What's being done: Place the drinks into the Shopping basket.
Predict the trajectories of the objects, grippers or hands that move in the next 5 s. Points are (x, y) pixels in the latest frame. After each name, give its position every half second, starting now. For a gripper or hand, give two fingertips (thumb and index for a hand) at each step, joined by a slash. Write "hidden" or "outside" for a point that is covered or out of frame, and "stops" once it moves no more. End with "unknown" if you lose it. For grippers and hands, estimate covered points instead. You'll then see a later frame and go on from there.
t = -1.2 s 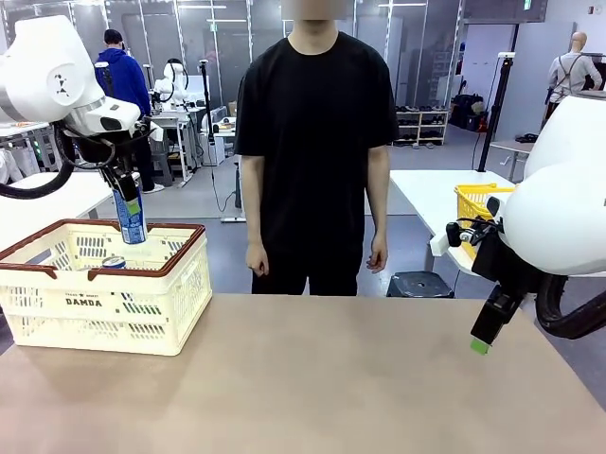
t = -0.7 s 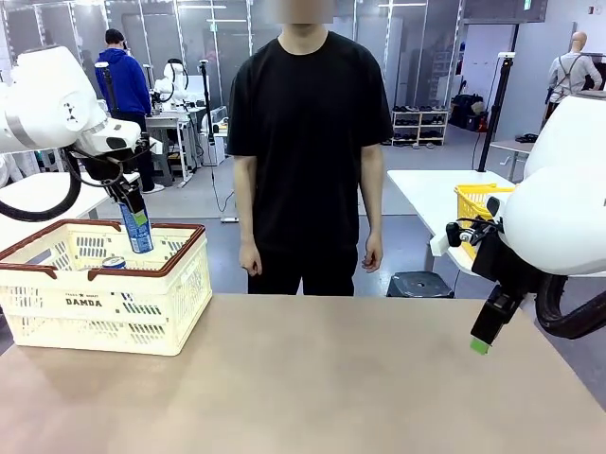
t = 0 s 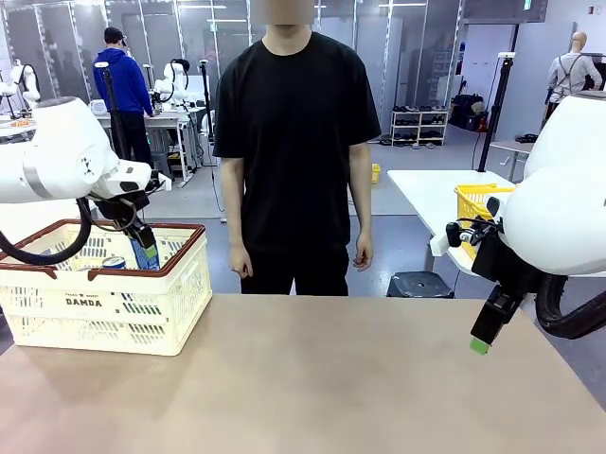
blue drink can: (145, 252) (149, 264) (150, 273) (150, 282) (148, 291) (146, 295) stops
hand on the left: (251, 275)/(243, 277) (247, 277)/(239, 279) (249, 279)/(241, 281) (250, 281)/(242, 283) (247, 282)/(240, 285) (247, 283)/(239, 286) (248, 283)/(240, 286) (256, 282)/(248, 285) (266, 282)/(258, 285) (279, 282)/(272, 285) (293, 285)/(285, 288)
hand on the right: (355, 264)/(360, 270) (351, 264)/(356, 270) (353, 263)/(358, 270) (353, 263)/(358, 269) (349, 261)/(354, 267) (348, 262)/(353, 268) (350, 263)/(355, 269) (356, 263)/(361, 270) (365, 263)/(369, 270) (377, 264)/(381, 270) (389, 264)/(394, 270)
robot's left gripper: (151, 253)/(139, 243) (155, 263)/(143, 254) (156, 271)/(143, 263) (156, 278)/(143, 270) (160, 286)/(146, 278) (159, 290)/(145, 282) (159, 290)/(145, 282) (158, 291)/(145, 282) (160, 293)/(141, 280) (159, 291)/(138, 276) (156, 281)/(134, 266)

